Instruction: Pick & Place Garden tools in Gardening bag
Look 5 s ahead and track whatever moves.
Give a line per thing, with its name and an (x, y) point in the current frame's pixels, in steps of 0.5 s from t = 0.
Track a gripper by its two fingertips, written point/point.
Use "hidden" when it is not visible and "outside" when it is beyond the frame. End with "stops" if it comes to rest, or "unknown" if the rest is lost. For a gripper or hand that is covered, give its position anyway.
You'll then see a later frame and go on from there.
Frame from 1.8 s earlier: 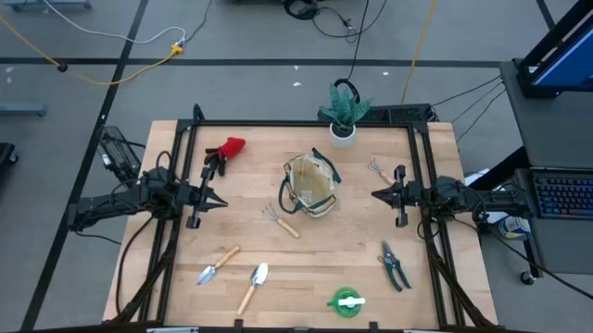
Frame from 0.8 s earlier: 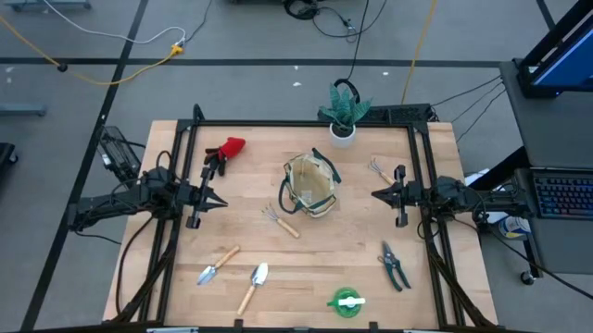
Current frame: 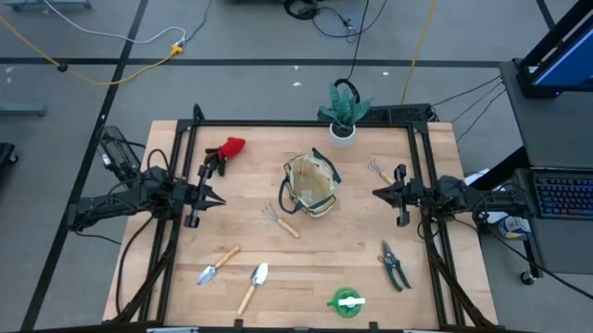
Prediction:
robot's left gripper: (226, 203)/(225, 204) (227, 196)/(227, 197) (228, 180)/(228, 182) (228, 177)/(228, 181) (222, 164)/(222, 175) (229, 166)/(227, 177) (235, 165)/(234, 176) (235, 160)/(235, 171) stops
robot's right gripper: (372, 194)/(372, 194) (372, 194)/(372, 194) (373, 196)/(373, 189) (373, 194)/(372, 184) (365, 194)/(365, 184) (353, 218)/(349, 207) (353, 258)/(345, 247) (354, 285)/(344, 273) (347, 299)/(340, 284) (350, 306)/(344, 291) (351, 308)/(346, 293)

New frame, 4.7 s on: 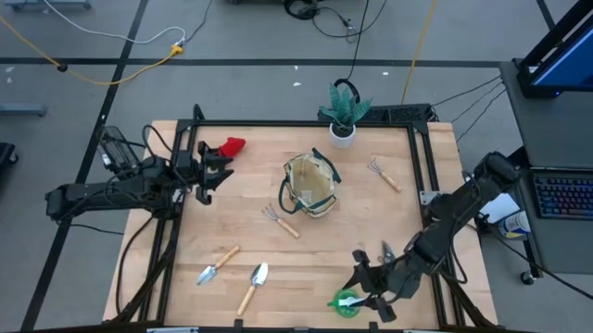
green spray bottle: (347, 302) (347, 302) (347, 299) (340, 282) (329, 249) (317, 209) (314, 193) (318, 193) (322, 195) stops
robot's left gripper: (235, 160)/(235, 171) (235, 160)/(235, 171) (235, 160)/(235, 171) (235, 160)/(235, 171) (236, 161)/(237, 172) (236, 161)/(237, 172) (236, 162)/(237, 173) (237, 162)/(237, 173) (238, 164)/(239, 174) (271, 158)/(273, 167) (301, 161)/(305, 170)
robot's right gripper: (350, 306)/(345, 291) (350, 308)/(345, 293) (351, 301)/(348, 294) (343, 283)/(342, 279) (341, 244)/(340, 241) (326, 199)/(325, 196) (324, 186)/(324, 183) (325, 187)/(324, 184) (322, 192)/(321, 189) (324, 197)/(324, 194) (325, 197)/(324, 194)

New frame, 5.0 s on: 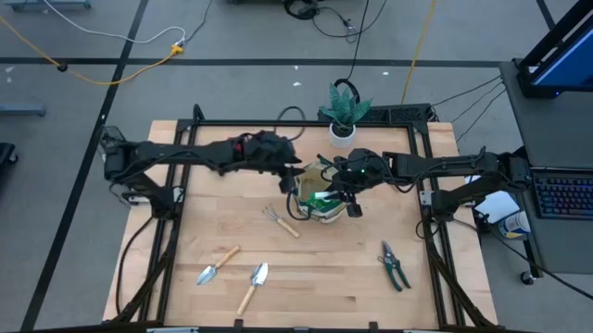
green spray bottle: (323, 199) (323, 199) (323, 200) (323, 199) (323, 198) (325, 199) (325, 196) (325, 191) (328, 186) (333, 186) (335, 191)
robot's left gripper: (301, 161)/(305, 170) (299, 165)/(302, 174) (301, 163)/(304, 172) (301, 161)/(303, 168) (301, 165)/(301, 166) (298, 167)/(298, 168) (297, 170)/(297, 171) (296, 173)/(296, 173) (295, 173)/(295, 174) (298, 172)/(298, 172) (298, 167)/(298, 167)
robot's right gripper: (325, 197)/(324, 194) (325, 197)/(324, 194) (325, 197)/(324, 194) (325, 197)/(324, 194) (325, 195)/(324, 192) (326, 195)/(326, 192) (329, 193)/(329, 191) (326, 190)/(327, 187) (332, 178)/(333, 175) (342, 184)/(343, 181) (342, 191)/(343, 188)

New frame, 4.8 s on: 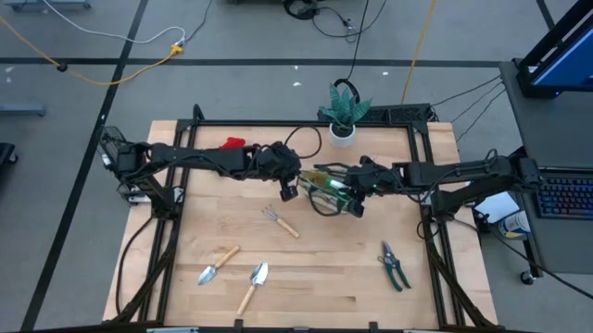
robot's left gripper: (299, 170)/(299, 170) (295, 161)/(295, 161) (305, 156)/(307, 161) (310, 161)/(313, 167) (310, 161)/(313, 167) (310, 159)/(312, 165) (310, 162)/(310, 162) (309, 157)/(309, 158) (311, 156)/(311, 157) (307, 158)/(309, 163) (288, 149)/(290, 156)

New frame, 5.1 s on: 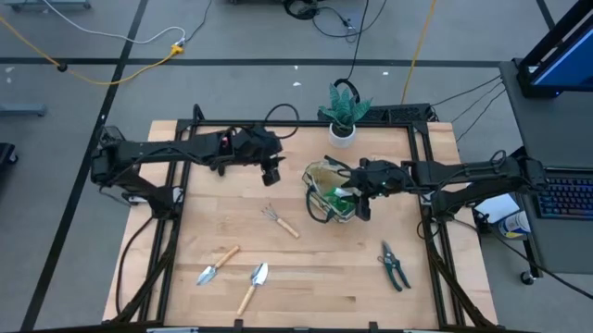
robot's left gripper: (282, 149)/(284, 157) (252, 152)/(255, 159) (237, 151)/(241, 157) (226, 141)/(230, 146) (225, 141)/(229, 147) (223, 139)/(227, 144) (224, 144)/(229, 149) (224, 143)/(228, 148) (226, 146)/(230, 151) stops

